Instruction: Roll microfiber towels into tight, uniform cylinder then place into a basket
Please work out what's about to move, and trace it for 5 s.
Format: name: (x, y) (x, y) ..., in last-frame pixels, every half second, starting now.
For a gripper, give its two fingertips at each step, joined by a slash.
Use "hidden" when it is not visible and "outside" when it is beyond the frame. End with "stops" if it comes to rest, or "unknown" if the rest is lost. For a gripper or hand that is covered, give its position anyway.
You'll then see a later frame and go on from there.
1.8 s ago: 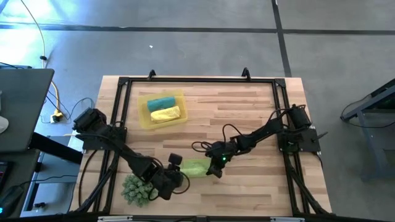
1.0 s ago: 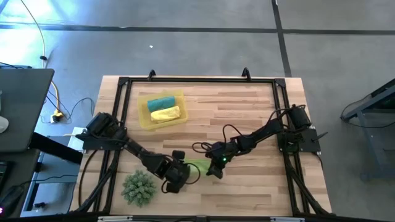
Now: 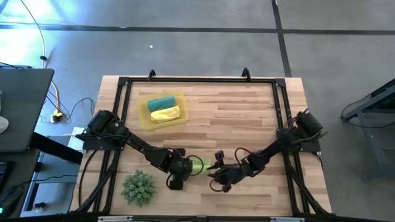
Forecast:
robot's left gripper: (184, 169)/(183, 175) (184, 170)/(184, 176) (184, 172)/(184, 178) (177, 171)/(177, 177) (186, 169)/(184, 176) (184, 163)/(183, 169) (183, 164)/(182, 170) (184, 164)/(184, 170) (185, 165)/(185, 171) (183, 163)/(183, 169) (181, 160)/(180, 167)

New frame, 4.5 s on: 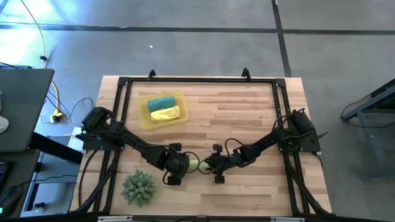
robot's left gripper: (183, 163)/(183, 169) (181, 160)/(180, 167) (183, 159)/(183, 166) (199, 161)/(198, 168) (195, 163)/(195, 170) (196, 163)/(196, 169) (195, 163)/(196, 170) (195, 163)/(196, 169) (194, 161)/(195, 170) (192, 159)/(194, 168) (193, 162)/(193, 167)

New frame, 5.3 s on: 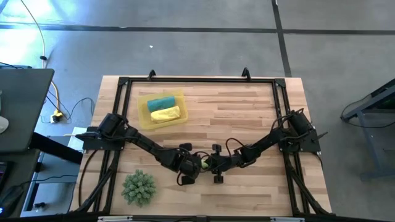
green microfiber towel: (196, 165) (196, 165) (195, 162) (192, 146) (181, 131) (169, 116) (164, 110) (163, 110) stops
robot's left gripper: (193, 163)/(193, 165) (192, 164)/(193, 165) (191, 164)/(191, 165) (190, 148)/(190, 149) (173, 111)/(173, 112) (166, 107)/(166, 108) (163, 108)/(164, 109) (161, 107)/(165, 112) (162, 106)/(165, 112) (151, 104)/(155, 110) (141, 106)/(144, 112)
robot's right gripper: (204, 168)/(203, 164) (203, 168)/(203, 163) (207, 176)/(206, 172) (224, 157)/(224, 152) (244, 135)/(245, 130) (244, 135)/(245, 130) (244, 135)/(245, 130) (244, 135)/(245, 130) (246, 137)/(247, 132) (255, 123)/(256, 117) (246, 125)/(248, 121)

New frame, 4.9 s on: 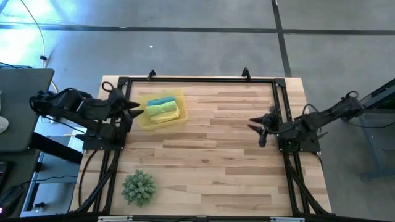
robot's left gripper: (141, 104)/(144, 110) (146, 113)/(149, 119) (164, 125)/(167, 132) (175, 127)/(177, 134) (160, 112)/(163, 118) (156, 111)/(160, 117) (148, 100)/(152, 105) (139, 91)/(144, 95) (132, 85)/(137, 88) (129, 83)/(134, 86) (123, 81)/(129, 82)
robot's right gripper: (249, 123)/(250, 118) (243, 130)/(245, 126) (243, 136)/(244, 131) (243, 138)/(244, 133) (243, 138)/(244, 133) (243, 138)/(244, 133) (243, 138)/(244, 133) (243, 137)/(244, 133) (247, 132)/(247, 127) (251, 115)/(252, 111) (260, 96)/(263, 94)

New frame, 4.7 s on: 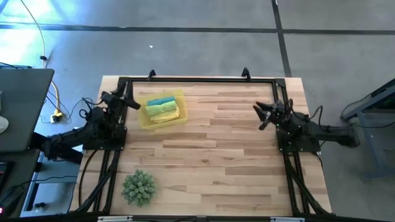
robot's left gripper: (127, 82)/(132, 84) (122, 80)/(128, 81) (119, 79)/(125, 80) stops
robot's right gripper: (253, 107)/(255, 104) (267, 90)/(270, 89) (282, 83)/(286, 83) stops

